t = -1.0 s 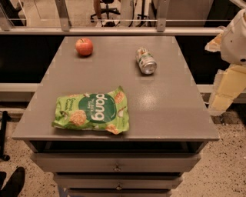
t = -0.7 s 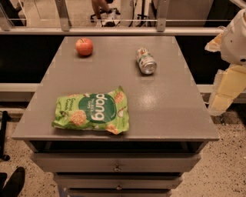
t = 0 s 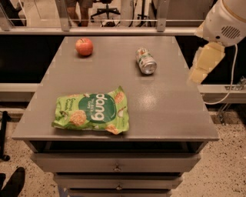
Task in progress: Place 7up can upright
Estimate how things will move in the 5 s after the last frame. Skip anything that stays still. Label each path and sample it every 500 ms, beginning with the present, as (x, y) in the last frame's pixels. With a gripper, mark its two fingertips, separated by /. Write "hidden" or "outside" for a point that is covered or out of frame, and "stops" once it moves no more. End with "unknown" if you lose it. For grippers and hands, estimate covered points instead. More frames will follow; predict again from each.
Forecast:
silver and green 7up can: (146, 61) (146, 61) (146, 61) (146, 61) (146, 61) (146, 61) (146, 61) (148, 59) (150, 55) (160, 43) (164, 33)
gripper with yellow fingers: (191, 84)/(195, 34) (166, 64)/(184, 28) (150, 50)/(180, 30) (140, 44)/(177, 35) (132, 48)/(173, 41) (129, 53)/(169, 45) (131, 57)/(161, 51) (136, 59)/(155, 54) (139, 55)/(156, 50) (147, 39)/(160, 33) (152, 27)/(160, 20)

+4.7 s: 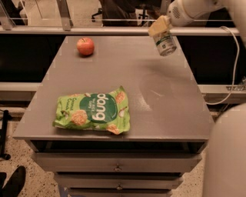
silver and green 7up can: (163, 39) (164, 30) (160, 23) (152, 20) (149, 24) (149, 30) (149, 31) (153, 41) (157, 48) (161, 54) (162, 57)
gripper with yellow fingers: (150, 34)/(161, 28) (152, 24)/(159, 16) (150, 15)/(154, 7) (142, 13)/(148, 4) (140, 21)/(147, 6) (140, 30)/(148, 10) (140, 31)/(148, 10) (145, 40)/(152, 21) (150, 48)/(157, 29) (154, 53)/(162, 36) (156, 58)/(165, 39)

